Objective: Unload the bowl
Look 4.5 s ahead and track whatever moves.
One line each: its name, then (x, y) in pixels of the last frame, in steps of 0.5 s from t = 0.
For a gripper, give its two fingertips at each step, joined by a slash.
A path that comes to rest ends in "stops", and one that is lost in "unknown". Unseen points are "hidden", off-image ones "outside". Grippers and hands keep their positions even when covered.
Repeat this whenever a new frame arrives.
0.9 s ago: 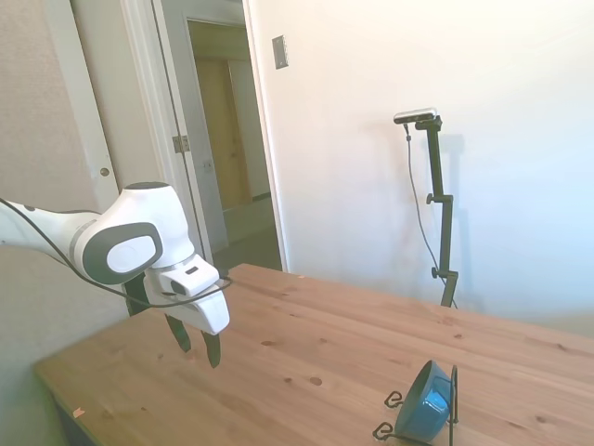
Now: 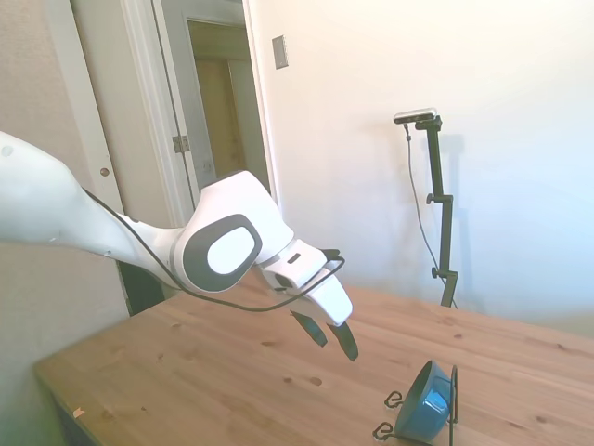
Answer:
blue bowl: (424, 402) (424, 402) (424, 402) (424, 402) (424, 402) (423, 400) (417, 391) (343, 351) (299, 340) (306, 344)
gripper: (354, 355)/(325, 342) (404, 371)/(376, 359) (431, 394)/(401, 379) (447, 398)/(417, 384) (444, 403)/(422, 393) (438, 407)/(428, 402) (433, 396)/(432, 396) (361, 356)/(361, 356) (315, 346)/(314, 346) (325, 353)/(325, 353)

